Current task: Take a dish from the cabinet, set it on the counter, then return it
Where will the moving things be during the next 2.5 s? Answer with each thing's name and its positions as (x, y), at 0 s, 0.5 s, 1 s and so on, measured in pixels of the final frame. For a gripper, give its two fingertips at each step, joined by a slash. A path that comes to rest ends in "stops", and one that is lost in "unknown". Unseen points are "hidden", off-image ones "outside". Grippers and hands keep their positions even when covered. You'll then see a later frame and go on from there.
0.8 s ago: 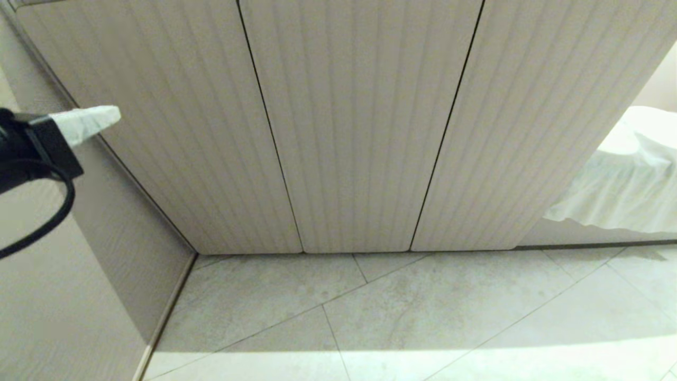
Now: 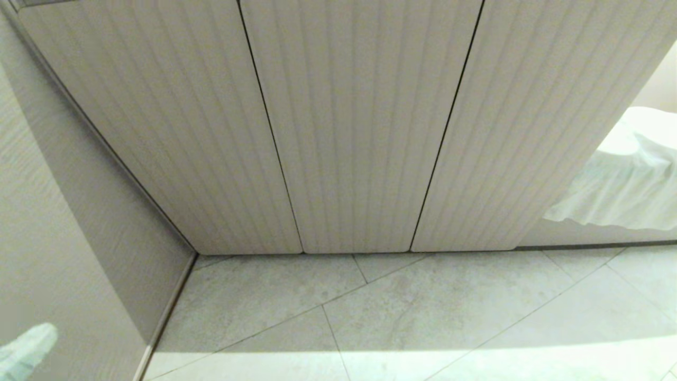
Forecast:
robot's left gripper: (41, 320)/(43, 321) outside outside stops

